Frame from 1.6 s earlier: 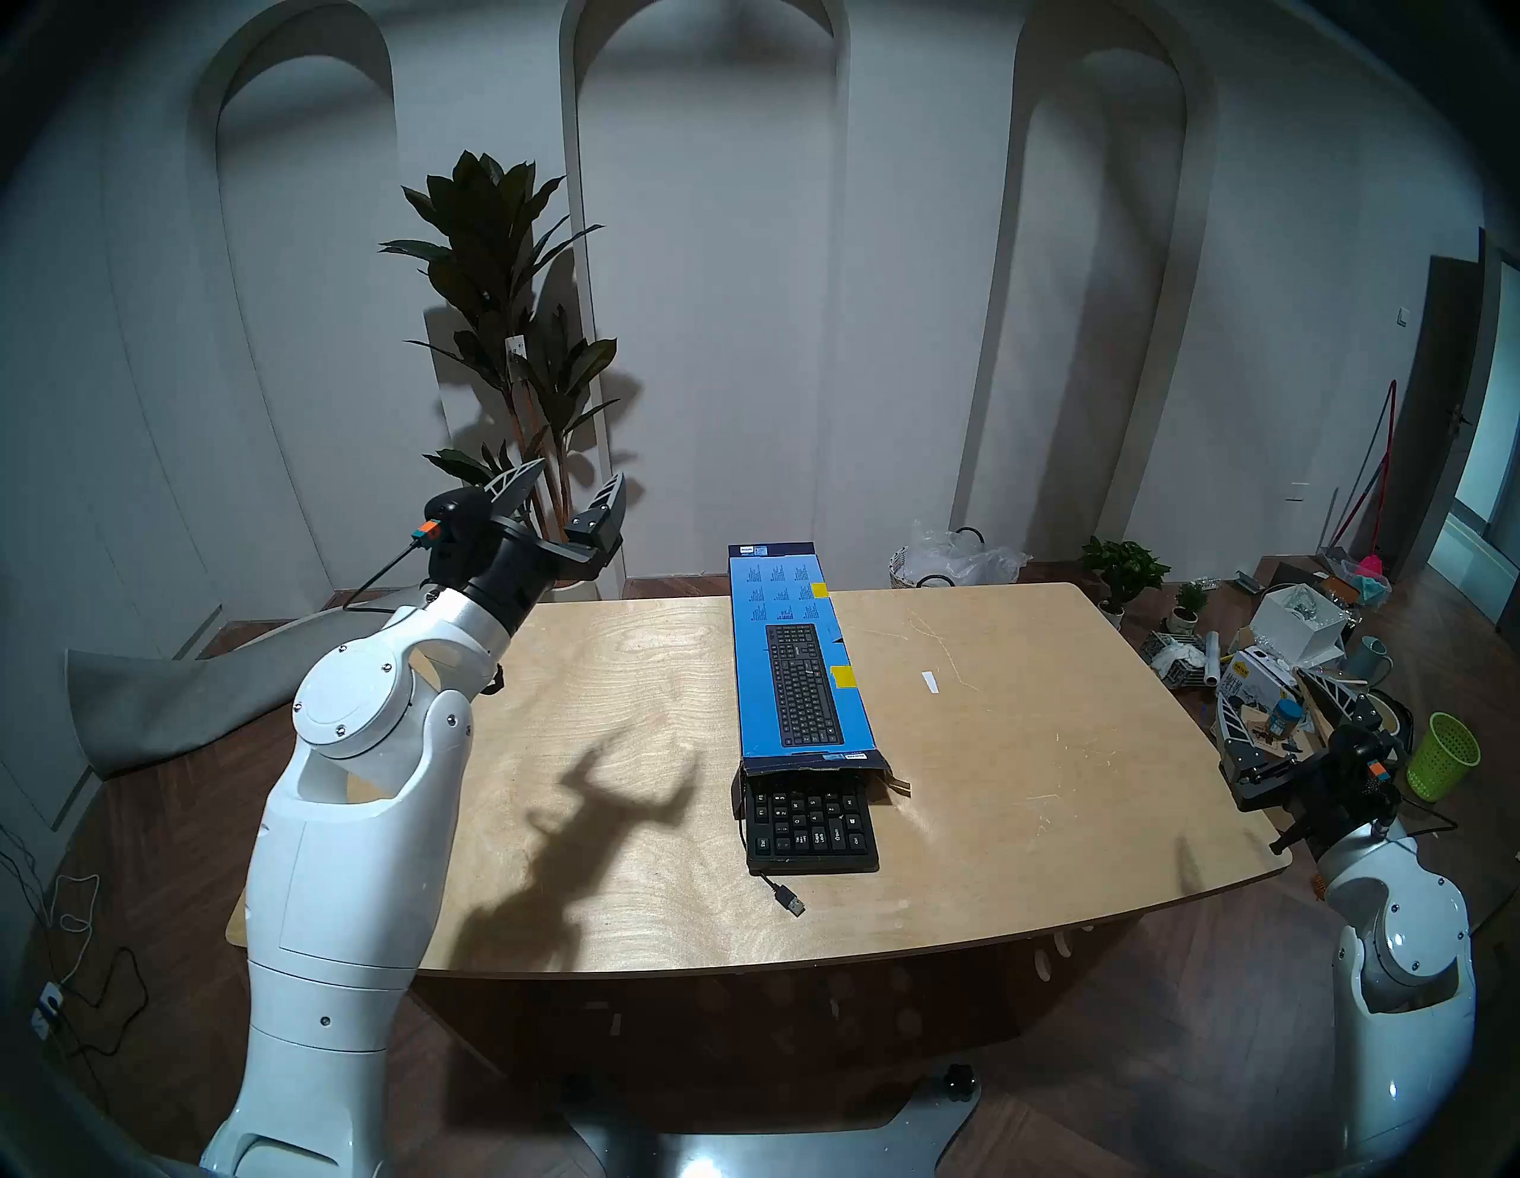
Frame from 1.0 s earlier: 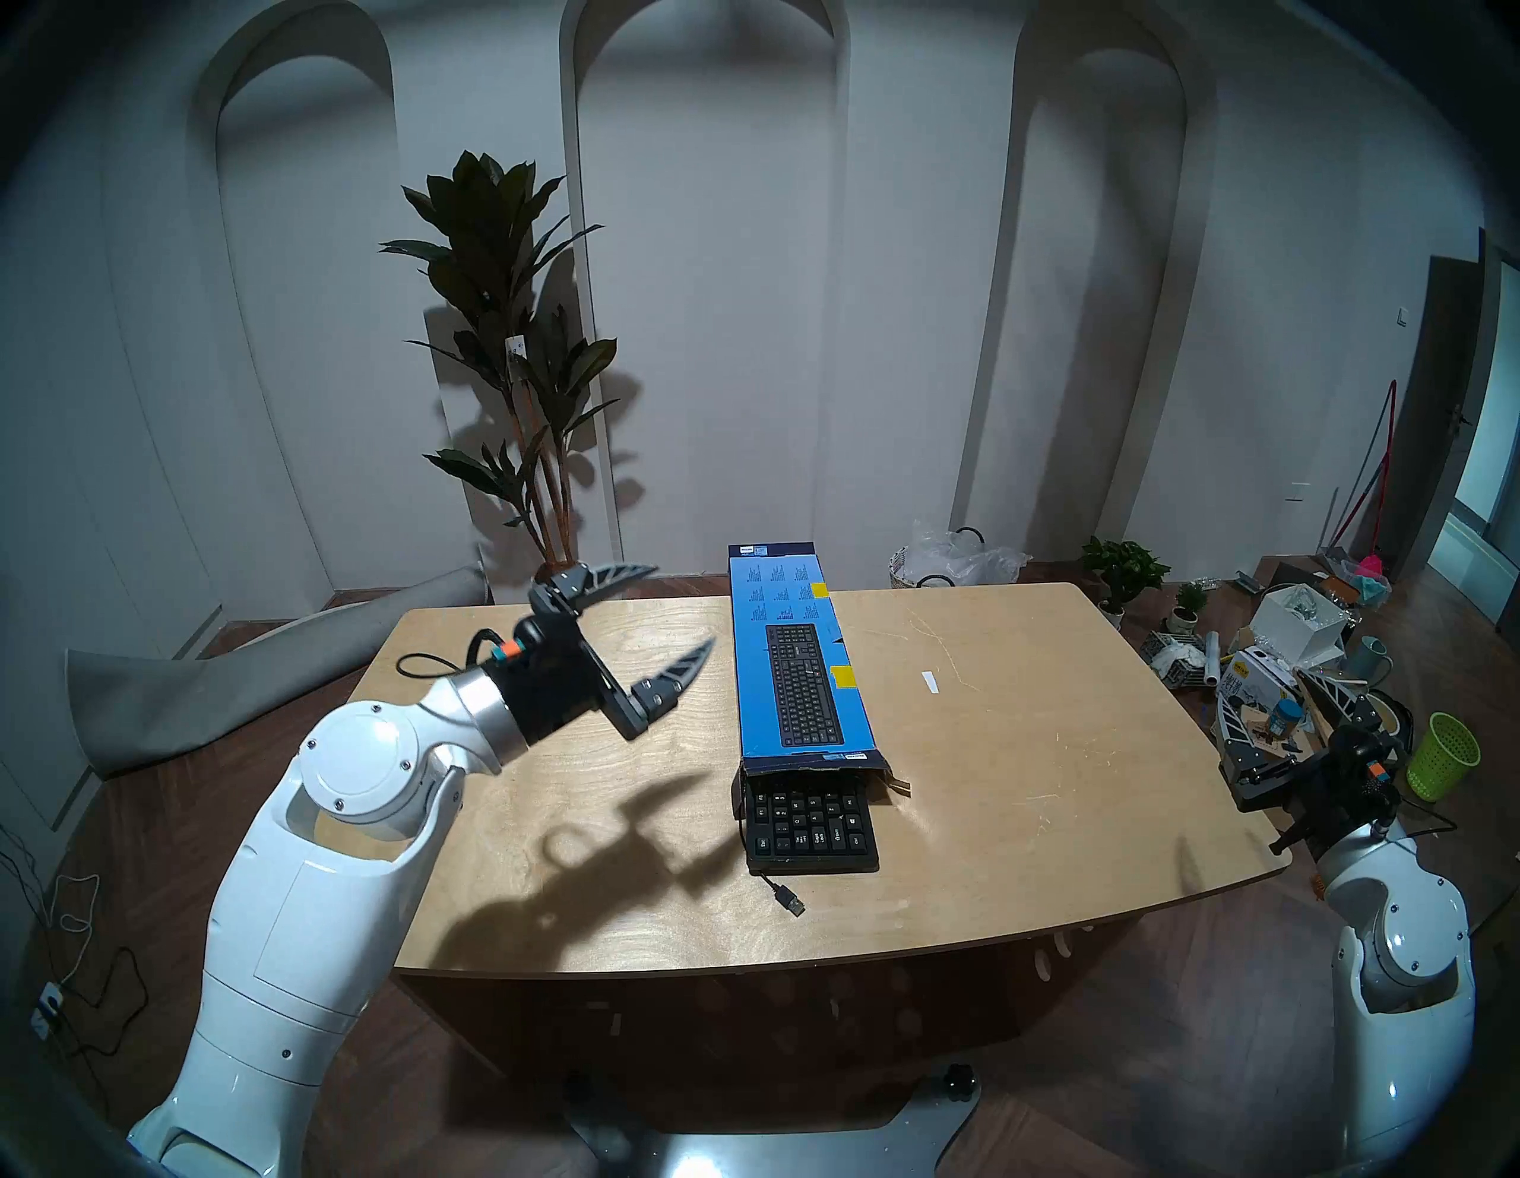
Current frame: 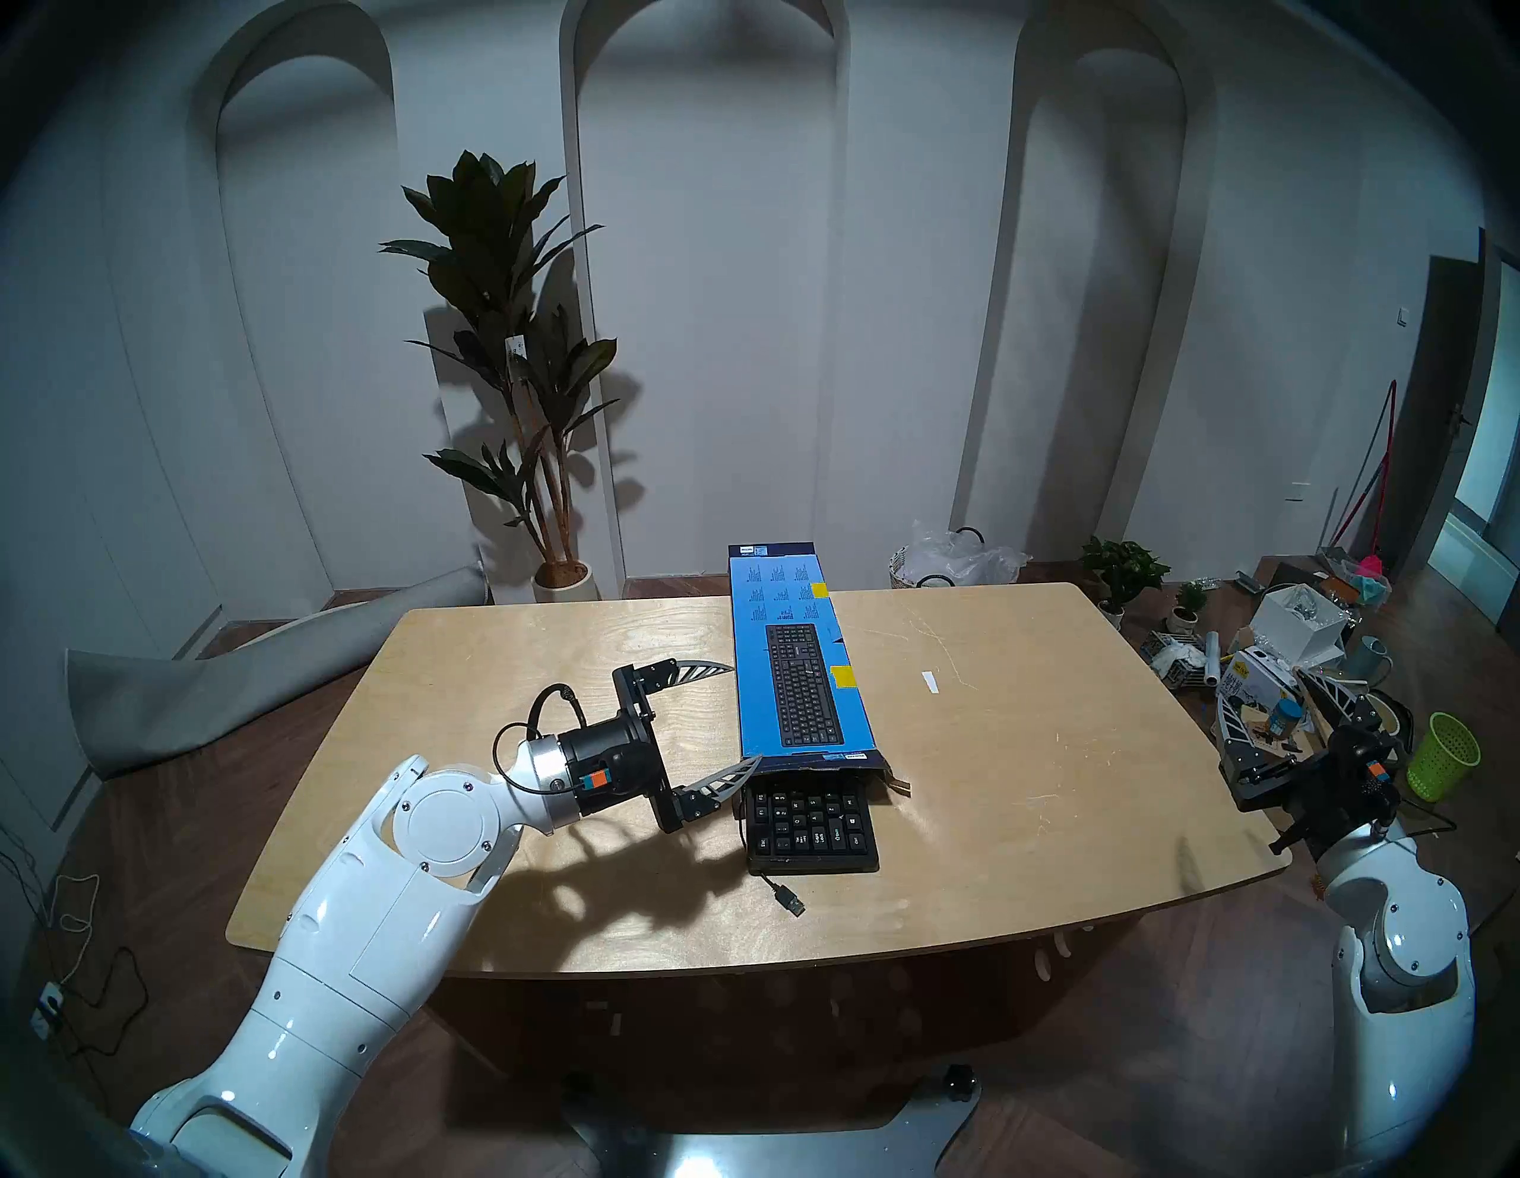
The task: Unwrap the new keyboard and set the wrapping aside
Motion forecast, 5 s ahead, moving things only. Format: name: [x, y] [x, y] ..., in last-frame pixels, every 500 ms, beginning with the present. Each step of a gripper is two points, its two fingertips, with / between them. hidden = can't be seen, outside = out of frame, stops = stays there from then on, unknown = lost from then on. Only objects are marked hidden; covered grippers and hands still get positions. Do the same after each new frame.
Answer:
robot's left gripper: [735, 674]/[760, 754] [753, 706]/[761, 792] [734, 733]/[737, 816] [756, 692]/[768, 767] [779, 670]/[791, 746] [792, 695]/[799, 778] [761, 754]/[755, 834] [768, 703]/[776, 770] [785, 696]/[794, 769] [790, 727]/[793, 801] [779, 716]/[788, 784]

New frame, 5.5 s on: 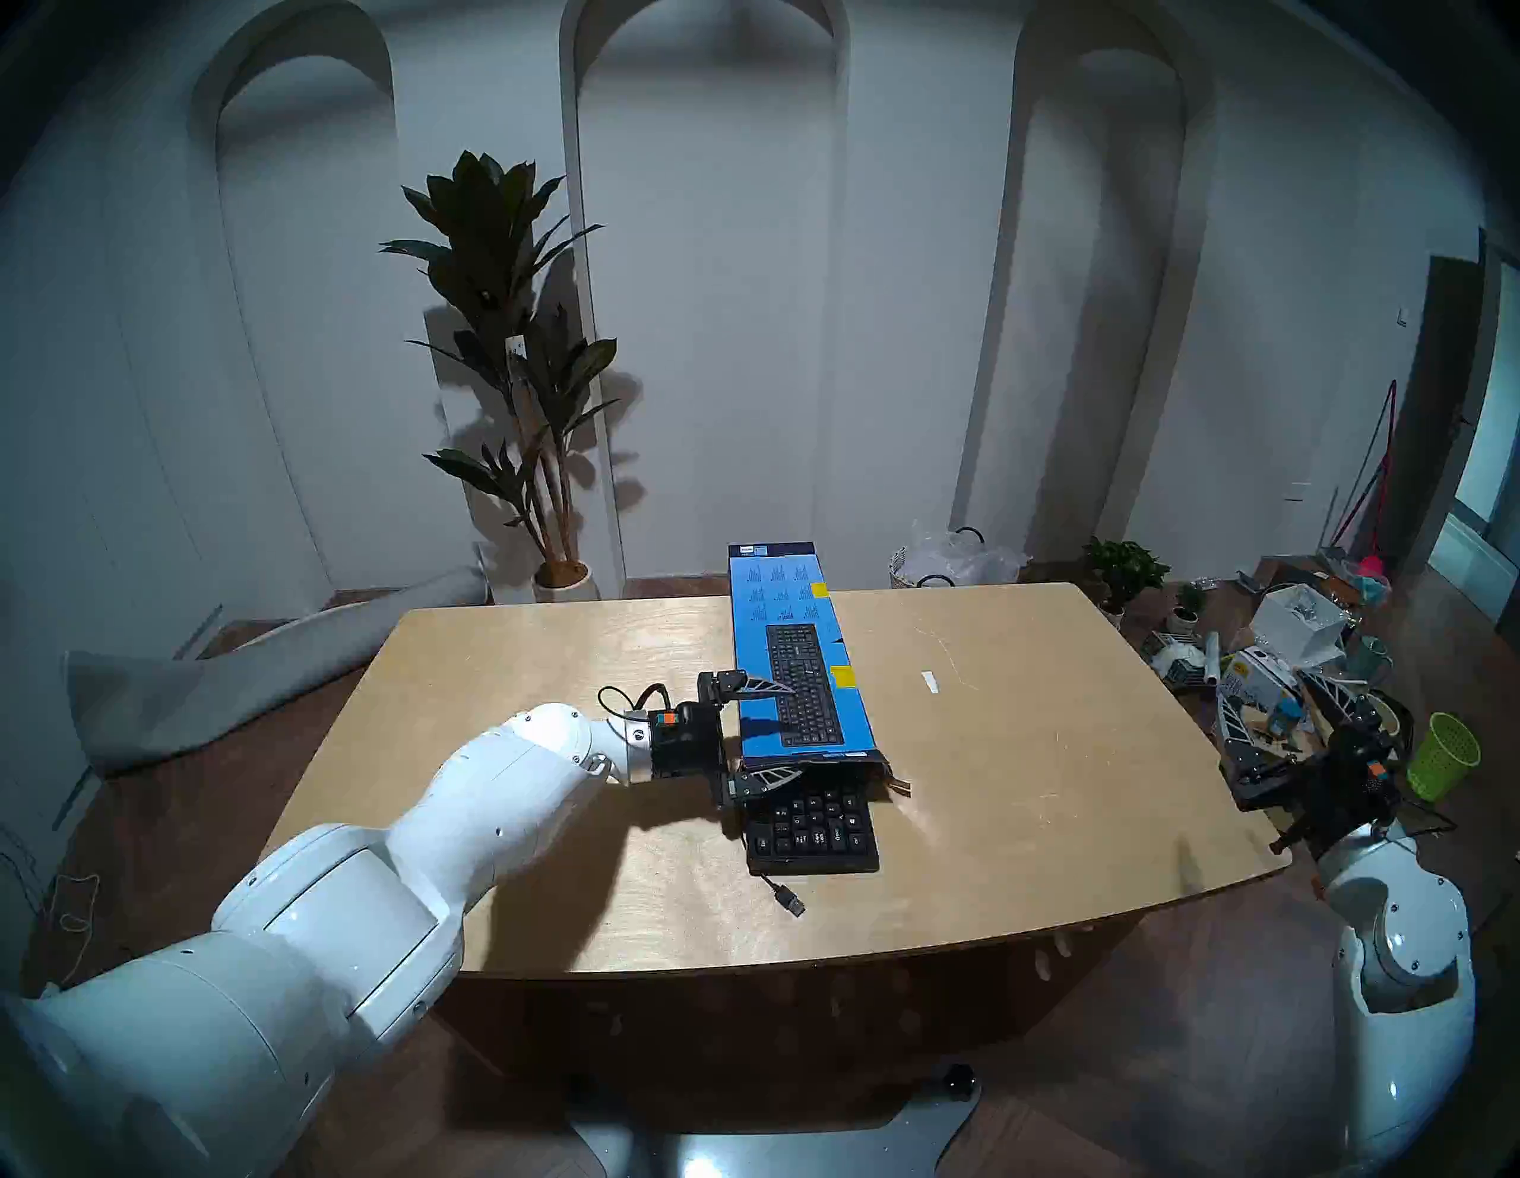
blue keyboard box: [793, 658] [793, 658] [792, 655] [790, 648] [790, 633] [788, 605] [774, 592] [762, 606] [788, 596] [799, 611] [699, 593]
black wired keyboard: [798, 722] [798, 722] [798, 718] [800, 710] [807, 687] [808, 642] [790, 624] [765, 646] [795, 630] [797, 647] [705, 617]
robot's left gripper: [796, 697]/[810, 764] [809, 701]/[823, 769] [807, 707]/[821, 775] [827, 733]/[828, 736] [836, 719]/[837, 722] [836, 607]/[837, 609] [803, 608]/[804, 609] [762, 618]/[763, 620] [817, 588]/[817, 590] [791, 618]/[791, 620] [690, 576]/[691, 577]
robot's right gripper: [1300, 673]/[1222, 696] [1300, 673]/[1222, 696] [1300, 674]/[1222, 696] [1300, 674]/[1221, 696] [1300, 674]/[1221, 696] [1300, 674]/[1221, 697] [1300, 674]/[1221, 697] [1289, 675]/[1210, 700] [1170, 693]/[1109, 745] [1069, 672]/[1021, 739] [1083, 620]/[1032, 688]

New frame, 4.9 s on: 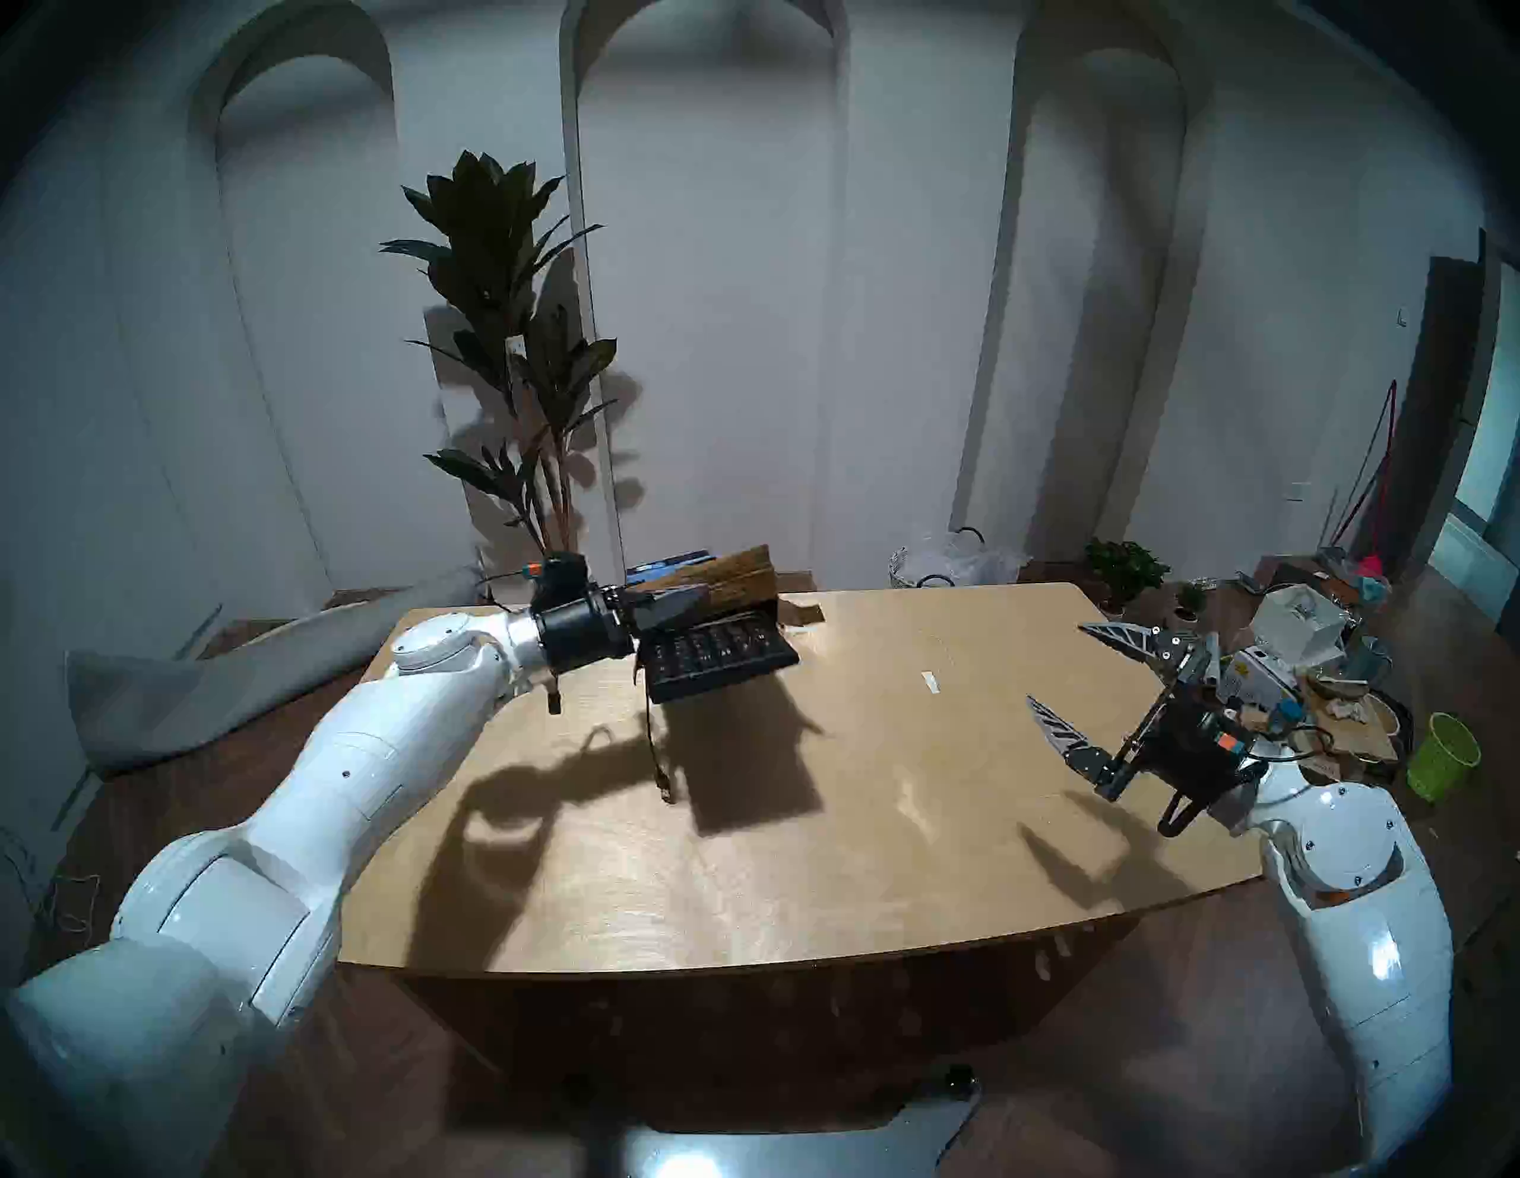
blue keyboard box: [698, 596] [700, 579] [677, 576] [677, 577] [687, 566] [624, 563] [543, 563] [549, 594] [573, 636] [586, 663] [585, 663]
black wired keyboard: [705, 622] [702, 598] [676, 594] [681, 594] [695, 577] [647, 559] [583, 542] [612, 574] [663, 627] [694, 666] [694, 663]
robot's left gripper: [704, 585]/[705, 586] [690, 558]/[691, 559] [657, 538]/[658, 539] [664, 549]/[666, 549] [684, 520]/[685, 521] [662, 504]/[664, 505] [589, 480]/[592, 480] [595, 462]/[598, 462] [705, 573]/[708, 572] [745, 606]/[748, 605] [743, 602]/[746, 602]
robot's right gripper: [1077, 628]/[1027, 697] [1102, 597]/[1048, 664] [1112, 595]/[1057, 661] [1120, 591]/[1064, 656] [1127, 589]/[1071, 652] [1150, 569]/[1090, 628] [1163, 551]/[1098, 607] [1154, 557]/[1091, 611] [1157, 584]/[1102, 643] [1030, 674]/[1018, 753] [940, 616]/[926, 700]

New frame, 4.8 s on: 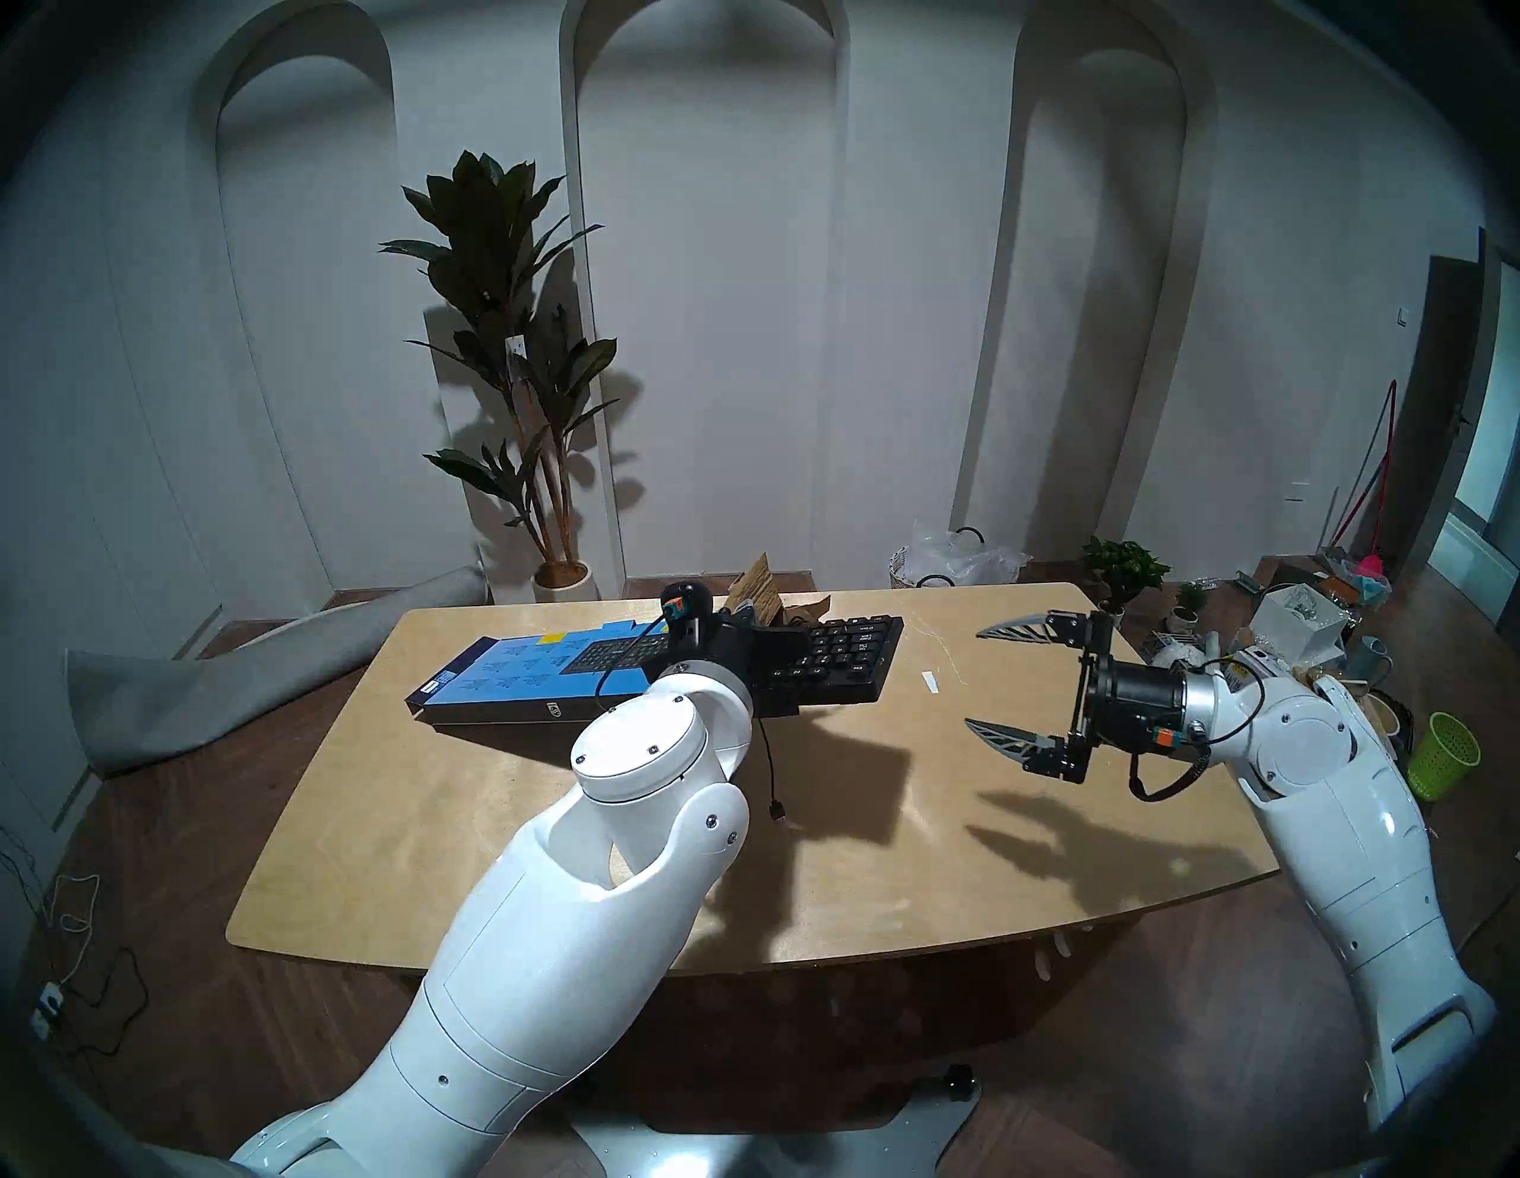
blue keyboard box: [589, 663] [579, 663] [569, 659] [558, 656] [558, 675] [589, 691] [610, 682] [621, 674] [614, 666] [576, 661] [538, 673]
black wired keyboard: [698, 665] [689, 660] [679, 660] [670, 660] [674, 675] [729, 689] [774, 686] [819, 682] [861, 674] [901, 648] [955, 541]
robot's left gripper: [746, 603]/[749, 603] [736, 599]/[739, 598] [730, 594]/[732, 593] [736, 605]/[739, 604] [744, 616]/[747, 616] [747, 638]/[750, 638] [757, 643]/[760, 642] [760, 641]/[763, 641] [742, 639]/[745, 639] [710, 626]/[713, 625] [681, 655]/[683, 654]
robot's right gripper: [975, 635]/[963, 717] [892, 605]/[879, 687] [826, 604]/[820, 680] [781, 608]/[783, 681] [784, 647]/[784, 667] [841, 659]/[842, 679] [887, 661]/[887, 681] [928, 659]/[929, 680] [967, 646]/[968, 668] [1004, 608]/[1004, 631] [1097, 488]/[1092, 514]

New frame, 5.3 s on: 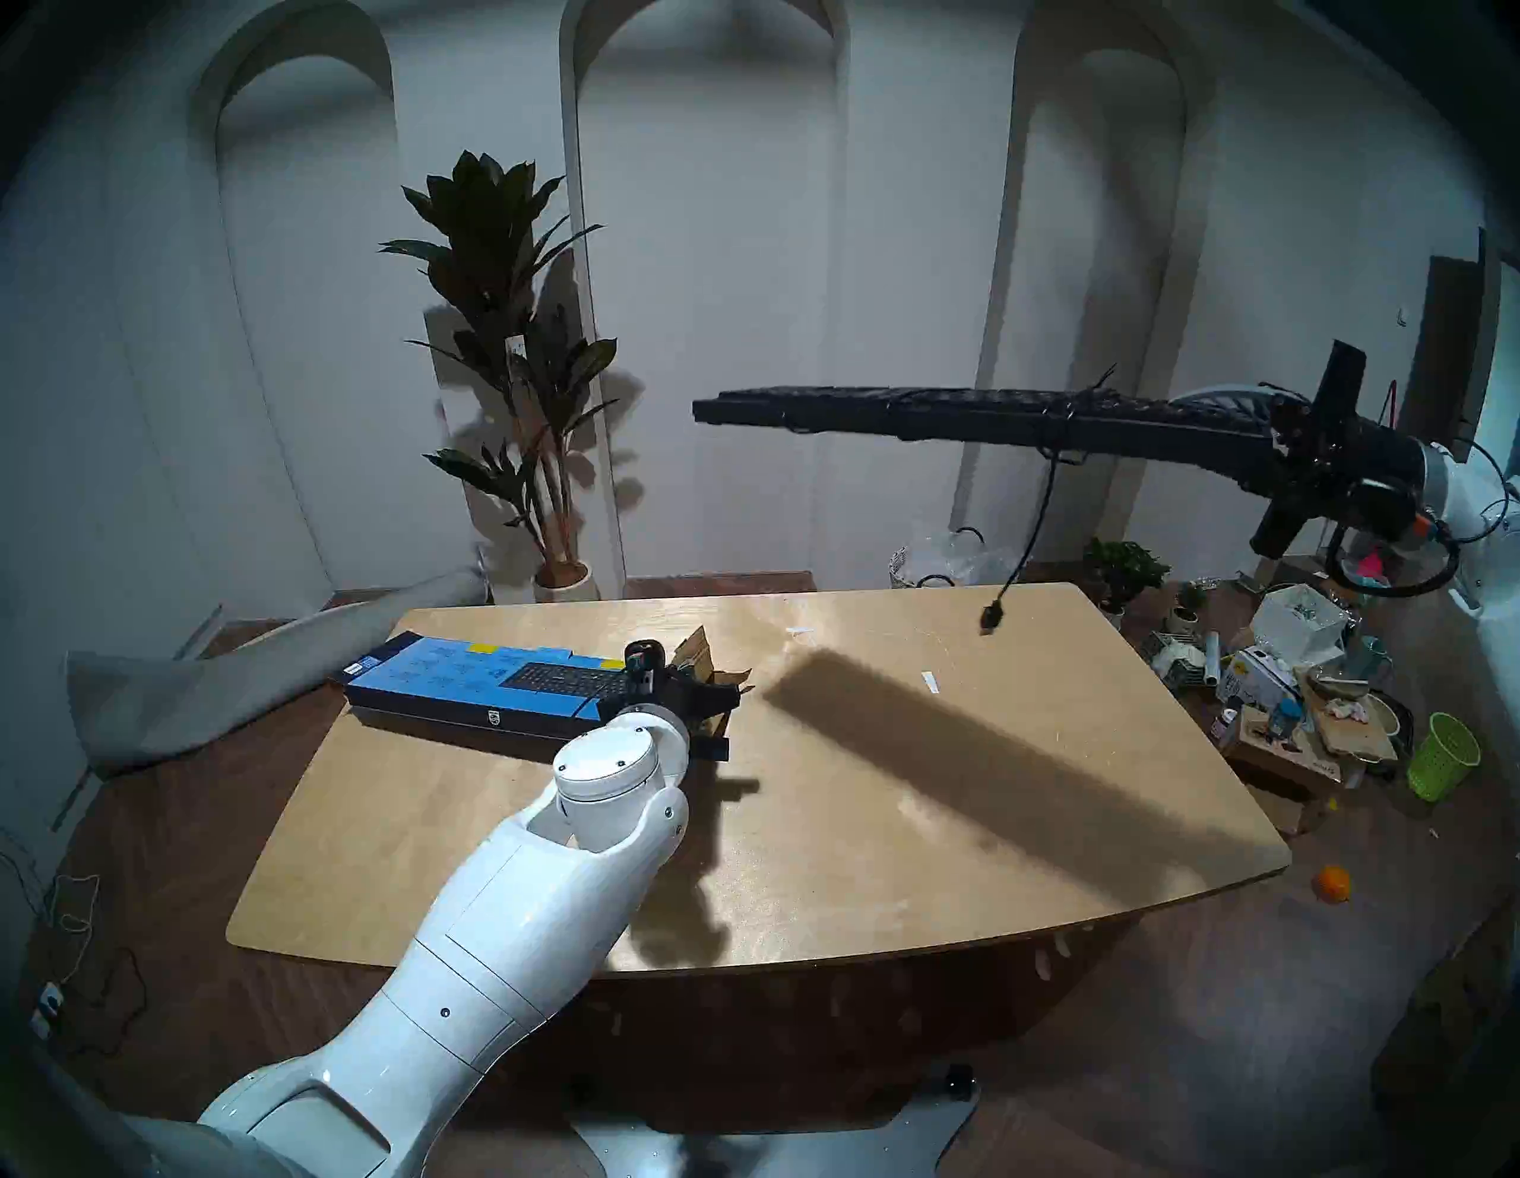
blue keyboard box: [523, 689] [542, 682] [544, 683] [546, 684] [540, 685] [532, 686] [524, 685] [521, 683] [517, 679] [514, 673] [506, 663]
black wired keyboard: [997, 418] [1050, 420] [1055, 500] [1060, 580] [1052, 636] [1040, 686] [974, 690] [956, 713] [975, 730] [986, 730] [978, 704]
robot's left gripper: [688, 663]/[690, 663] [710, 633]/[712, 632] [726, 651]/[729, 650] [723, 633]/[726, 633] [707, 619]/[710, 618] [693, 636]/[696, 636] [678, 638]/[681, 638] [678, 630]/[681, 629] [677, 621]/[680, 620] [675, 614]/[678, 613] [666, 599]/[668, 598]
robot's right gripper: [1181, 396]/[1170, 424] [1222, 431]/[1209, 453] [1219, 499]/[1208, 519] [1199, 586]/[1189, 604] [1173, 690]/[1165, 707] [1140, 723]/[1136, 740] [1057, 727]/[1053, 744] [1038, 778]/[1038, 795] [1082, 767]/[1093, 825] [1087, 768]/[1112, 822] [1079, 726]/[1110, 782]

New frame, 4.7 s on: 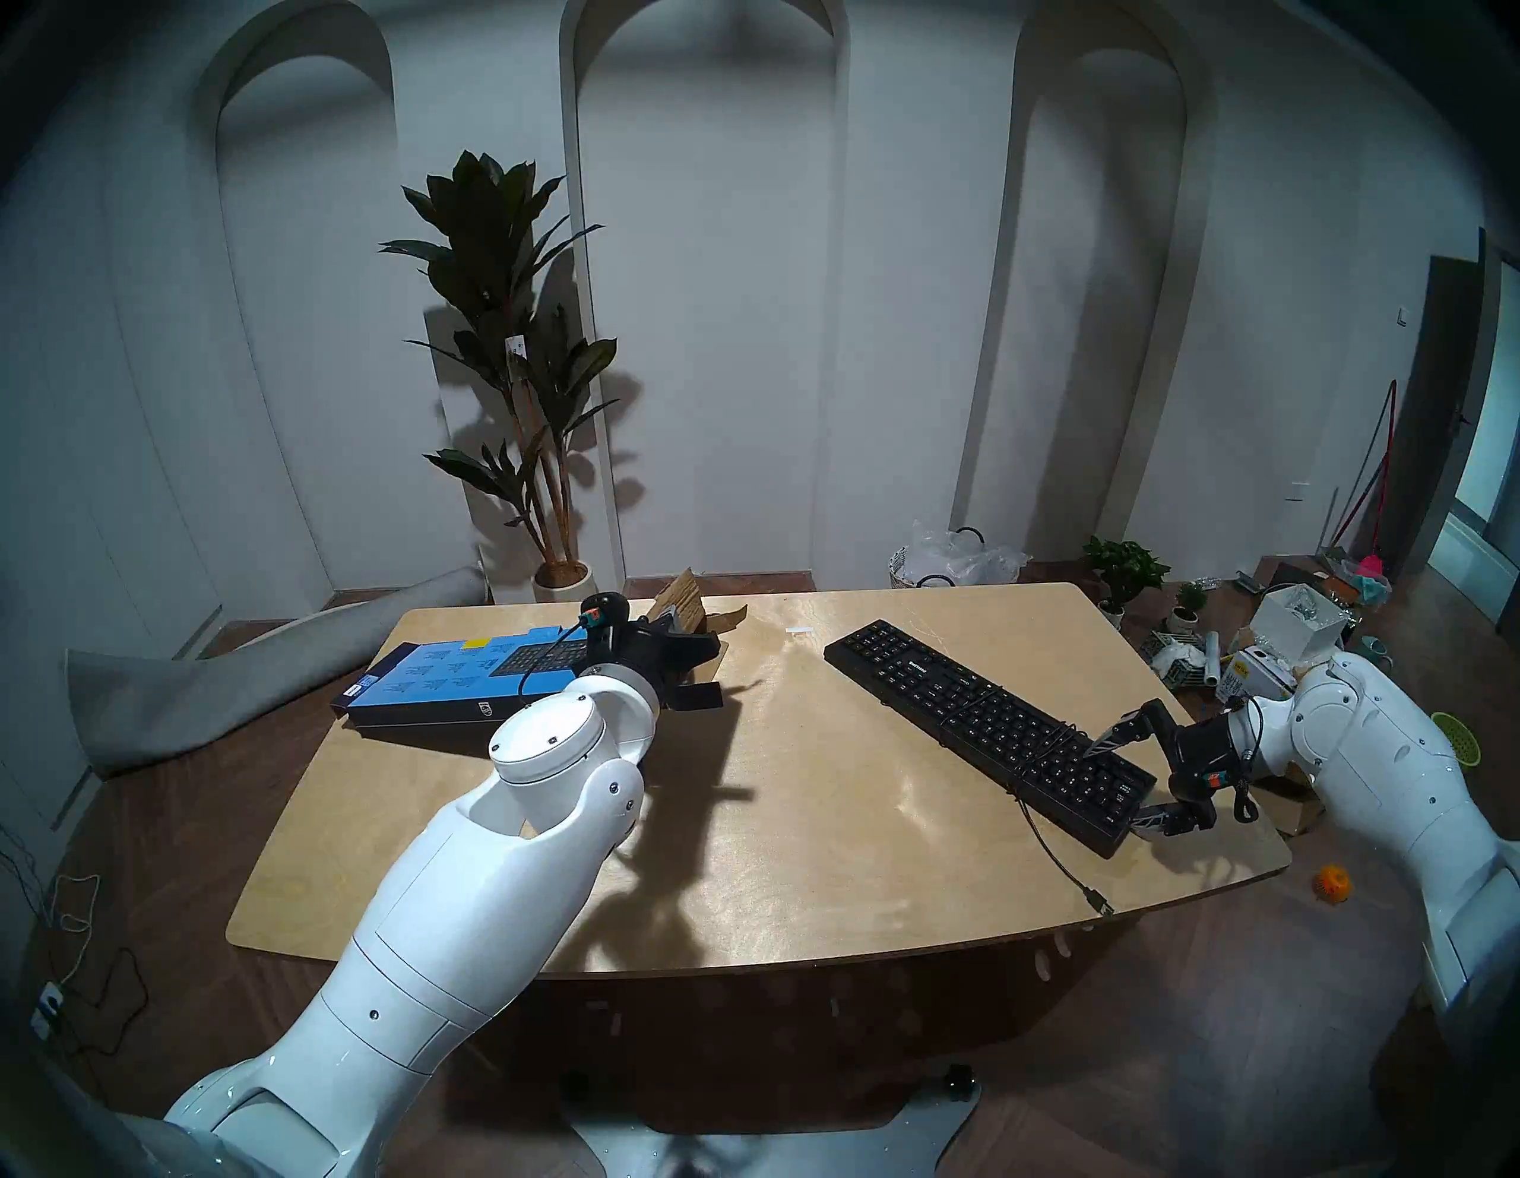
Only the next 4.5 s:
blue keyboard box: [513, 670] [501, 658] [494, 651] [489, 648] [503, 646] [543, 654] [579, 673] [610, 678] stops
black wired keyboard: [988, 729] [971, 686] [969, 686] [964, 708] stops
robot's left gripper: [672, 610]/[675, 609] [660, 588]/[662, 587] [650, 572]/[652, 571] [643, 566]/[645, 565] [652, 551]/[654, 550] [703, 570]/[705, 570] [756, 621]/[758, 620] [751, 698]/[753, 698] [779, 667]/[785, 664] [774, 652]/[828, 620]
robot's right gripper: [1086, 760]/[1113, 814] [1076, 691]/[1107, 749] [1081, 690]/[1116, 746] [1116, 725]/[1154, 780] [1097, 573]/[1107, 640] [1218, 378]/[1177, 443] [1355, 302]/[1308, 310] outside stops

